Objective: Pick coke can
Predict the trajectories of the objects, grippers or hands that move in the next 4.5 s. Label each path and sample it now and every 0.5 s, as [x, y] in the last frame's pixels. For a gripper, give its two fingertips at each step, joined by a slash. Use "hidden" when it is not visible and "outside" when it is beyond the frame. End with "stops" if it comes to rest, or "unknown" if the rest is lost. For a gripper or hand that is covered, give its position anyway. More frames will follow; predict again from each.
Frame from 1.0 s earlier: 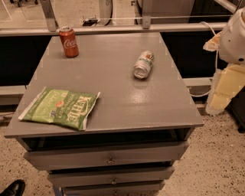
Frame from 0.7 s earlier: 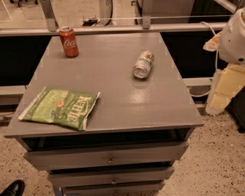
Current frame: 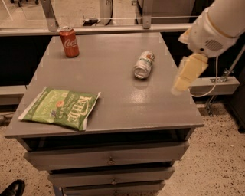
robot gripper: [175, 92]/[180, 39] [158, 81]/[167, 34] [141, 70]/[153, 29] [121, 59]/[137, 24] [95, 47]/[114, 20] [74, 47]/[91, 22] [60, 49]/[73, 29] [56, 48]/[69, 31] [56, 42]/[65, 31] [60, 41]/[69, 31]

